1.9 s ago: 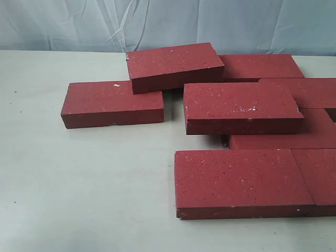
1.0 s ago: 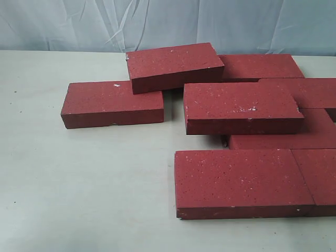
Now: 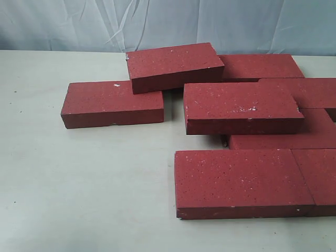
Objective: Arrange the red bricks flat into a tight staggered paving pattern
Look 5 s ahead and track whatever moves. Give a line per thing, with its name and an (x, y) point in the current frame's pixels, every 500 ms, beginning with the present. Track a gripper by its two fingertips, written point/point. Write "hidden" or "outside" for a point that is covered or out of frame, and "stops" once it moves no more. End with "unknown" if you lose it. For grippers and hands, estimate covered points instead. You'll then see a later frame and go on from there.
robot's right gripper: outside outside outside outside outside outside outside (330, 46)/(330, 46) (325, 51)/(325, 51) (318, 58)/(318, 58) (308, 74)/(308, 74)

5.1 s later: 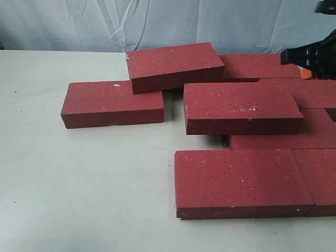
robot's left gripper: outside outside outside outside outside outside outside outside (26, 24)/(26, 24) (83, 54)/(83, 54) (104, 67)/(104, 68)
robot's right gripper: (308, 75)/(308, 75) (304, 73)/(304, 73) (304, 72)/(304, 72) (304, 72)/(304, 72) (303, 72)/(303, 72) (302, 72)/(302, 72) (302, 72)/(302, 72) (302, 70)/(302, 70) (300, 74)/(300, 74) (298, 75)/(298, 75) (301, 63)/(301, 63)

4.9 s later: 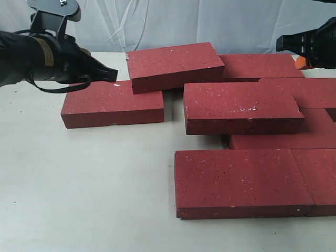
red brick with white chips: (242, 108) (242, 108) (242, 108) (242, 108) (242, 108) (242, 108) (237, 107) (228, 103) (223, 95) (206, 88) (167, 97)
robot's left gripper: (97, 67)/(98, 67) (110, 63)/(110, 63) (106, 85)/(106, 85) (139, 117)/(139, 117) (153, 100)/(153, 100) (168, 102)/(168, 102) (172, 101)/(172, 101) (171, 102)/(172, 102) (167, 84)/(167, 84) (152, 80)/(152, 80) (112, 96)/(112, 96)
robot's right gripper: (301, 64)/(301, 64) (301, 50)/(301, 50) (300, 64)/(300, 64) (320, 78)/(320, 78) outside (312, 111)/(312, 111) (296, 108)/(296, 108) (284, 104)/(284, 104) (277, 101)/(277, 101) (272, 84)/(272, 84) (228, 95)/(228, 95)

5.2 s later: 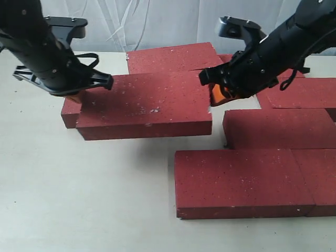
red brick with white chips: (146, 104) (120, 125) (95, 146) (92, 151) (94, 153) (97, 156) stops
red brick: (113, 103) (113, 103) (113, 103) (113, 103) (113, 103) (113, 103) (116, 103) (120, 102) (134, 103) (148, 104) (148, 104)
robot's left gripper: (88, 101)/(89, 101) (43, 138)/(43, 138) (35, 129)/(35, 129) (38, 143)/(39, 143) (28, 125)/(28, 125) (43, 95)/(43, 95) (56, 109)/(56, 109) (75, 106)/(76, 106) (86, 106)/(86, 106) (99, 107)/(99, 107) (92, 99)/(92, 99)
robot's right gripper: (208, 103)/(208, 103) (161, 137)/(161, 137) (152, 158)/(152, 158) (160, 155)/(160, 155) (180, 138)/(180, 138) (221, 98)/(221, 98) (221, 94)/(221, 94) stops

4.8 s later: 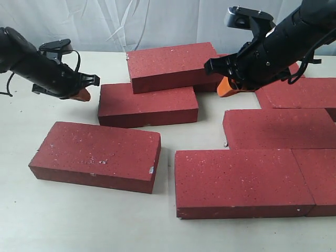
red brick: (148, 104) (149, 104) (159, 104) (167, 104) (174, 104) (182, 104) (182, 103) (182, 101) (182, 101) (182, 101) (185, 101)
robot's left gripper: (89, 98)/(89, 98) (100, 100)/(100, 100) (111, 103)/(111, 103) (126, 102)/(126, 102) (128, 106)/(128, 106) (129, 92)/(129, 92) (139, 80)/(139, 80) (142, 66)/(142, 66) (129, 63)/(129, 63) (124, 95)/(124, 95) (132, 103)/(132, 103)

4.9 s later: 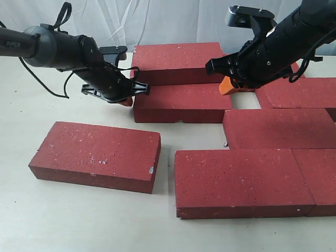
red brick: (182, 101) (196, 101) (205, 101) (212, 101) (214, 101) (217, 101) stops
robot's left gripper: (131, 104)/(131, 104) (147, 104)/(147, 104) (158, 103)/(158, 103) (164, 101)/(164, 101) (164, 106)/(164, 106) (168, 107)/(169, 107) (167, 108)/(167, 108) (142, 108)/(142, 108) (114, 103)/(114, 103) (52, 107)/(52, 107) (18, 121)/(19, 121)
robot's right gripper: (222, 91)/(222, 91) (222, 91)/(222, 91) (222, 91)/(222, 91) (221, 91)/(221, 91) (221, 91)/(221, 91) (221, 91)/(221, 91) (221, 91)/(221, 91) (221, 91)/(221, 91) (217, 95)/(217, 95) (179, 115)/(179, 115) (142, 156)/(142, 156)

